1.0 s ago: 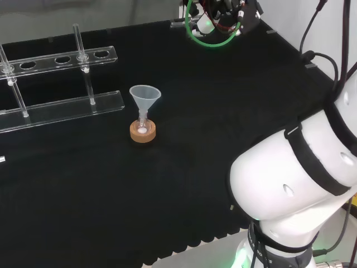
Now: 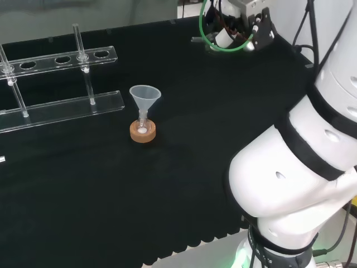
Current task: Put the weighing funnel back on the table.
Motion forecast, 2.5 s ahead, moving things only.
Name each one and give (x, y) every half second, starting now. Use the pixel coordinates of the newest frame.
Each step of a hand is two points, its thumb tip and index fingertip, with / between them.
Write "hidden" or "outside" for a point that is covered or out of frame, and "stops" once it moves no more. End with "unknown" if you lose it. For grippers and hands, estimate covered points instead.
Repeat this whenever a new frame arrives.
clear glass weighing funnel: (202, 39) (206, 56) (209, 73) (210, 94) (213, 107) (214, 107)
robot hand: (210, 45)/(209, 36) (213, 61)/(212, 52) (216, 78)/(216, 69) (216, 98)/(218, 89) (219, 111)/(220, 103) (220, 112)/(221, 104)

